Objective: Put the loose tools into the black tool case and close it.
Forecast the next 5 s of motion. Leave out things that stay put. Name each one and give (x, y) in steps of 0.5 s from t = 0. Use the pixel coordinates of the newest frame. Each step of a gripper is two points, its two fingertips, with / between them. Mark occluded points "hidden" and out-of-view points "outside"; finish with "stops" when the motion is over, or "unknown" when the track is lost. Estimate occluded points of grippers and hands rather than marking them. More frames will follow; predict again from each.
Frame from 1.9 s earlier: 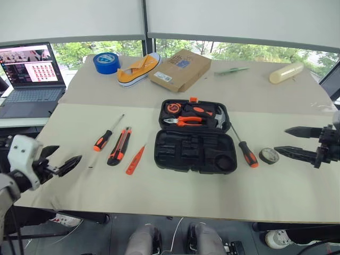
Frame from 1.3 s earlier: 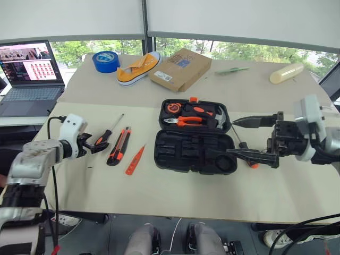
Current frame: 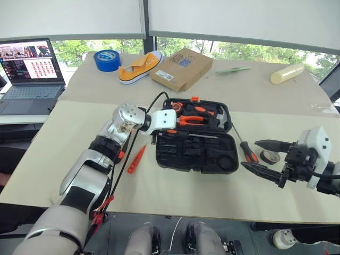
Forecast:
orange and black screwdriver: (189, 134) (188, 136) (191, 136) (191, 136) (190, 136) (188, 136) (188, 136) (187, 136) (184, 137) stops
orange and black screwdriver: (246, 148) (248, 148) (250, 149) (250, 148) (249, 148) (246, 147) (247, 147) (246, 141) (243, 118) (209, 137) (201, 142)
left gripper: (178, 131)/(177, 137) (181, 132)/(180, 138) (188, 132)/(187, 137) (192, 132)/(190, 135) (192, 129)/(190, 133) (176, 118)/(174, 134) (167, 133)/(166, 158) (167, 133)/(168, 159) (165, 132)/(167, 158) (163, 132)/(164, 157) (162, 131)/(164, 155)
right gripper: (254, 143)/(241, 163) (253, 141)/(239, 162) (253, 140)/(238, 160) (255, 142)/(239, 160) (258, 145)/(241, 161) (270, 153)/(249, 164) (264, 151)/(245, 157) (256, 149)/(245, 152) (256, 127)/(246, 131) (220, 135)/(217, 144) (211, 133)/(210, 149)

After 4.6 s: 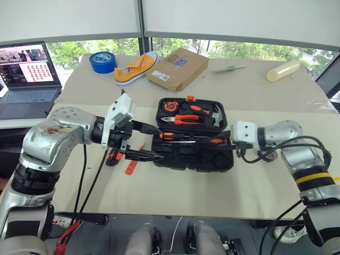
orange voltage tester pen: (134, 160) (133, 160) (133, 160) (133, 160) (132, 161) (134, 160) (137, 159) (135, 160) (143, 155) (162, 144) (178, 139)
left gripper: (162, 132)/(164, 157) (162, 130)/(164, 155) (162, 127)/(164, 152) (161, 127)/(164, 151) (155, 128)/(160, 151) (76, 166)/(93, 178) (99, 150)/(116, 163) (129, 153)/(141, 161) (141, 153)/(148, 159) (158, 140)/(161, 147) (173, 134)/(174, 142)
right gripper: (212, 137)/(211, 147) (210, 132)/(209, 150) (199, 133)/(197, 140) (193, 138)/(192, 142) (192, 129)/(192, 133) (206, 125)/(205, 152) (203, 130)/(201, 155) (203, 132)/(198, 158) (206, 135)/(200, 160) (215, 139)/(207, 162) (223, 142)/(213, 163)

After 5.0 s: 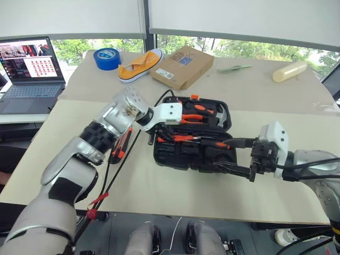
orange and black utility knife: (121, 145) (121, 145) (122, 145) (122, 145) hidden hidden hidden (122, 143) (133, 144) (160, 148) (188, 152)
left gripper: (173, 134)/(174, 142) (174, 140)/(173, 147) (174, 138)/(173, 146) (177, 139)/(177, 143) (179, 142)/(179, 146) (170, 143)/(172, 146) (147, 145)/(154, 148) (125, 148)/(135, 150) (126, 148)/(137, 152) (150, 149)/(156, 155) (174, 150)/(175, 158)
right gripper: (223, 142)/(213, 163) (226, 144)/(214, 165) (226, 144)/(214, 164) (226, 144)/(215, 164) (226, 143)/(215, 163) (223, 142)/(212, 162) (214, 138)/(206, 160) (206, 135)/(199, 159) (206, 137)/(199, 161) (216, 140)/(206, 163) (226, 143)/(214, 164)

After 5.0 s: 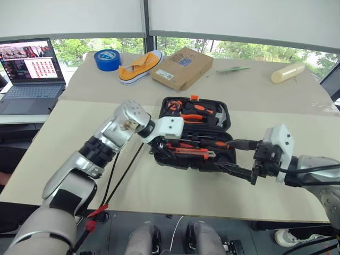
orange and black utility knife: (188, 152) (185, 156) (186, 157) (186, 158) (188, 158) (188, 158) (186, 158) stops
black electrical tape roll: hidden hidden hidden hidden hidden hidden (272, 157) (272, 157) (268, 153) (264, 149) (261, 146)
left gripper: (174, 150)/(175, 158) (172, 153)/(173, 161) (173, 150)/(174, 157) (174, 147)/(174, 151) (176, 149)/(175, 153) (184, 137)/(183, 140) (170, 127)/(170, 153) (170, 134)/(171, 161) (170, 133)/(171, 160) (170, 131)/(172, 158) (170, 130)/(172, 157)
right gripper: (226, 143)/(214, 164) (229, 143)/(216, 164) (228, 143)/(215, 164) (227, 143)/(214, 163) (228, 144)/(215, 163) (241, 147)/(226, 164) (306, 169)/(287, 182) (268, 152)/(252, 165) (271, 152)/(257, 162) (274, 151)/(262, 159) (273, 150)/(263, 157)

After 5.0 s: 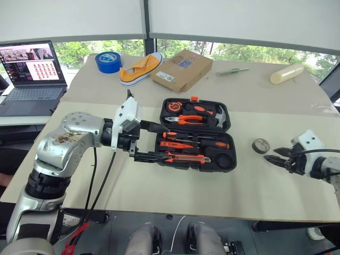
orange and black screwdriver: (187, 136) (187, 136) (187, 136) (189, 136) (188, 136) (188, 136) (187, 137) (186, 139) (187, 154) (186, 153) (184, 154)
orange and black screwdriver: (205, 144) (205, 144) (205, 144) (207, 144) (207, 144) (207, 144) (206, 145) (206, 146) (207, 163) stops
orange voltage tester pen: (178, 145) (178, 145) (178, 145) (180, 145) (180, 145) (180, 145) (179, 146) (178, 149) (178, 165) stops
orange and black utility knife: (184, 158) (184, 158) (184, 158) (186, 158) (185, 158) (185, 158) (185, 159) (185, 162) (185, 180) stops
black electrical tape roll: (261, 146) (261, 146) (260, 147) (220, 158) (226, 159) (226, 160) (226, 162) (226, 164) (228, 184) stops
black tool case: (195, 135) (195, 135) (195, 135) (197, 135) (197, 135) (197, 135) (196, 136) (196, 138) (197, 154) stops
left gripper: (170, 130)/(172, 157) (169, 129)/(171, 157) (167, 129)/(169, 156) (168, 133)/(170, 160) (168, 132)/(170, 159) (159, 128)/(163, 150) (150, 132)/(155, 141) (155, 141)/(155, 144) (152, 160)/(152, 165) (139, 122)/(151, 128) (170, 123)/(170, 129)
right gripper: (273, 150)/(263, 157) (264, 147)/(255, 151) (258, 146)/(251, 149) (219, 160)/(211, 165) (225, 161)/(217, 166) (239, 140)/(230, 152) (247, 133)/(240, 140) (235, 141)/(234, 144) (239, 158)/(239, 161) (258, 113)/(243, 121) (226, 125)/(225, 129)

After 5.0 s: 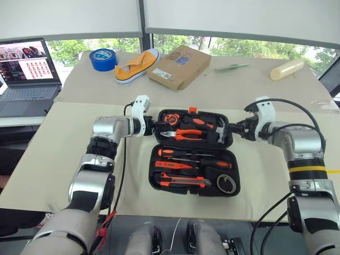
orange and black screwdriver: (184, 154) (183, 152) (185, 137) (185, 136) (182, 145) (176, 154) (188, 164) hidden hidden hidden hidden
orange and black screwdriver: (205, 163) (204, 160) (204, 143) (204, 141) (202, 153) (194, 166) (205, 179) hidden hidden hidden hidden
orange voltage tester pen: (176, 166) (175, 163) (178, 147) (178, 146) (173, 155) (165, 162) (174, 170) hidden hidden hidden hidden
orange and black utility knife: (183, 181) (182, 177) (185, 160) (186, 159) (179, 169) (167, 178) (174, 187) hidden hidden hidden hidden
black electrical tape roll: (226, 184) (225, 180) (226, 159) (226, 157) (222, 172) (209, 191) (217, 207) hidden hidden hidden hidden
black tool case: (194, 154) (193, 150) (195, 128) (196, 125) (194, 136) (188, 154) (196, 176) (190, 185) (190, 184) (190, 176) (193, 168)
left gripper: (170, 123)/(170, 129) (162, 119)/(162, 125) (158, 103)/(157, 111) (158, 101)/(157, 105) (153, 111)/(154, 116) (139, 131)/(148, 140) (109, 133)/(123, 148) (120, 116)/(132, 130) (165, 125)/(167, 135) (176, 137)/(176, 143) (171, 145)/(169, 151)
right gripper: (226, 125)/(225, 129) (227, 121)/(226, 126) (229, 100)/(228, 105) (233, 98)/(232, 104) (239, 114)/(238, 118) (241, 146)/(238, 150) (251, 184)/(248, 187) (245, 218)/(243, 221) (227, 224)/(226, 227) (211, 207)/(210, 210) (227, 187)/(226, 190)

